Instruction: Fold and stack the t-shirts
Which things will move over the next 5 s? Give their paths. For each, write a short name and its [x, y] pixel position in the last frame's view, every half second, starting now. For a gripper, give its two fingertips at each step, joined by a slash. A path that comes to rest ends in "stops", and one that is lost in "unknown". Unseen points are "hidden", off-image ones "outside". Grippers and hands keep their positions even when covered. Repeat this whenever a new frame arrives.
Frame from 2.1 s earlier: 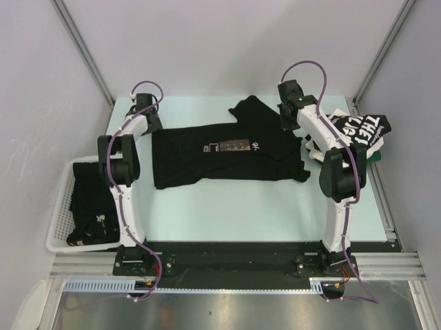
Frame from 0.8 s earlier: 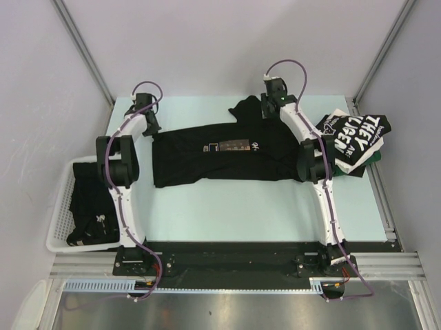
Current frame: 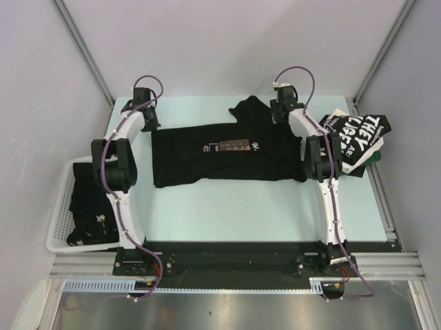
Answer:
robot's left gripper: [153, 130]/[153, 130] [154, 130]/[154, 130] [154, 130]/[154, 130] [154, 130]/[154, 130] [152, 132]/[152, 132] [152, 134]/[152, 134] [149, 128]/[153, 127] [153, 141]/[159, 139] [161, 151]/[168, 150] [160, 156]/[168, 154] [158, 157]/[167, 155]
robot's right gripper: [278, 120]/[288, 118] [287, 121]/[297, 119] [286, 125]/[296, 124] [289, 127]/[289, 127] [293, 130]/[293, 130] [295, 132]/[299, 131] [295, 122]/[304, 122] [295, 138]/[305, 139] [294, 164]/[305, 164] [297, 174]/[308, 174] [298, 174]/[309, 174]

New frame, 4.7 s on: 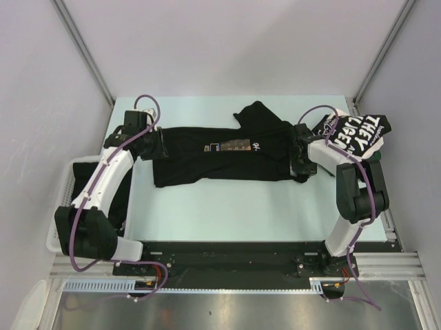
black t-shirt with small chest print: [232, 151] [232, 151] [232, 151] [232, 151] [232, 151] [232, 151] [233, 152] [234, 157] [235, 165] [235, 168] [235, 168]
robot's left gripper: [159, 156]/[167, 155] [158, 158]/[166, 156] [156, 170]/[164, 169] [154, 179]/[163, 178] [154, 185]/[162, 184] [157, 185]/[160, 184] [159, 184]/[159, 184] [155, 190]/[155, 190] [153, 194]/[153, 194] [152, 197]/[154, 197] [147, 189]/[154, 188]
robot's right gripper: [297, 175]/[308, 175] [299, 174]/[307, 174] [300, 174]/[301, 174] [300, 174]/[300, 174] [300, 174]/[300, 174] [300, 174]/[300, 174] [301, 177]/[301, 177] [302, 183]/[302, 183] [308, 189]/[308, 189] [306, 197]/[307, 197] [303, 195]/[312, 195]

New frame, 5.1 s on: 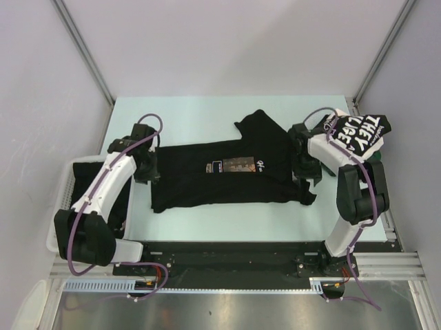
robot's left gripper: [148, 183]/[154, 182] [147, 167]/[163, 164] [141, 151]/[165, 145] [152, 154]/[173, 152] [159, 156]/[179, 154] [159, 156]/[179, 155] [158, 159]/[178, 157] [159, 162]/[179, 160] [158, 166]/[179, 161] [163, 157]/[184, 153] [151, 137]/[170, 130]
robot's right gripper: [301, 185]/[313, 185] [274, 107]/[298, 104] [268, 114]/[289, 112] [254, 116]/[273, 114] [254, 113]/[271, 112] [253, 114]/[269, 115] [254, 113]/[262, 115] [258, 116]/[258, 116] [262, 118]/[262, 118] [270, 112]/[270, 112] [273, 121]/[273, 121]

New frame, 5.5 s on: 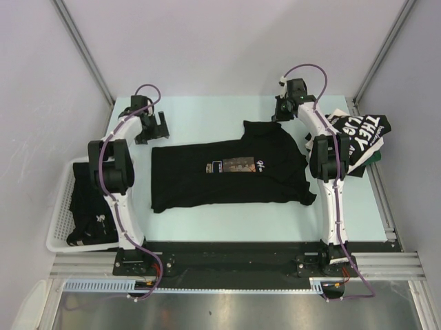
black t-shirt with small chest print: [234, 170] [234, 170] [234, 170] [234, 170] [234, 170] [232, 168] [232, 172] [233, 177] [235, 181] stops
robot's left gripper: [148, 143]/[167, 137] [148, 147]/[165, 143] [152, 151]/[163, 148] [157, 147]/[158, 147] [158, 148]/[158, 148] [156, 143]/[156, 143] [156, 147]/[156, 147] [161, 159]/[161, 159] [157, 164]/[157, 164] [155, 171]/[155, 171] [154, 173]/[154, 173]
robot's right gripper: [275, 120]/[275, 120] [275, 123]/[275, 123] [275, 124]/[275, 124] [277, 125]/[277, 125] [284, 123]/[284, 123] [289, 112]/[289, 112] [294, 131]/[294, 131] [298, 141]/[298, 141] [302, 149]/[302, 149] [302, 175]/[302, 175] [297, 188]/[297, 188]

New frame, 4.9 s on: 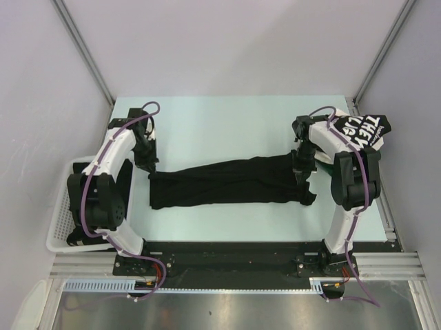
robot's left gripper: [154, 173]/[154, 173] [153, 175]/[154, 175] [149, 179]/[155, 178] [148, 175]/[153, 175] [158, 167]/[165, 166] stops
robot's right gripper: [299, 185]/[299, 185] [296, 189]/[296, 189] [293, 190]/[299, 190] [293, 176]/[300, 176] [296, 167]/[304, 167] [289, 171]/[301, 171] [270, 161]/[282, 161] [269, 166]/[278, 166] [272, 170]/[272, 170] [271, 172]/[271, 172] [266, 192]/[266, 192]

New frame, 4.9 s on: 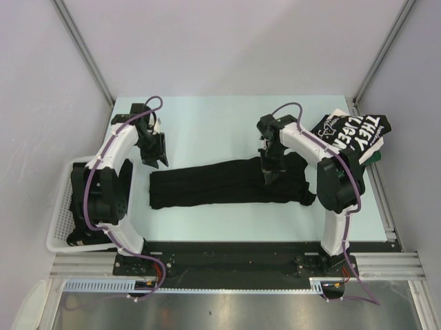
robot's right gripper: [266, 184]/[266, 184] [268, 199]/[269, 199] [272, 184]/[277, 184] [272, 187]/[279, 186] [285, 178]/[299, 178] [293, 178]/[310, 176] [295, 180]/[312, 178] [293, 181]/[307, 179] [293, 182]/[302, 181] [294, 181]/[297, 181] [293, 180]/[295, 180]

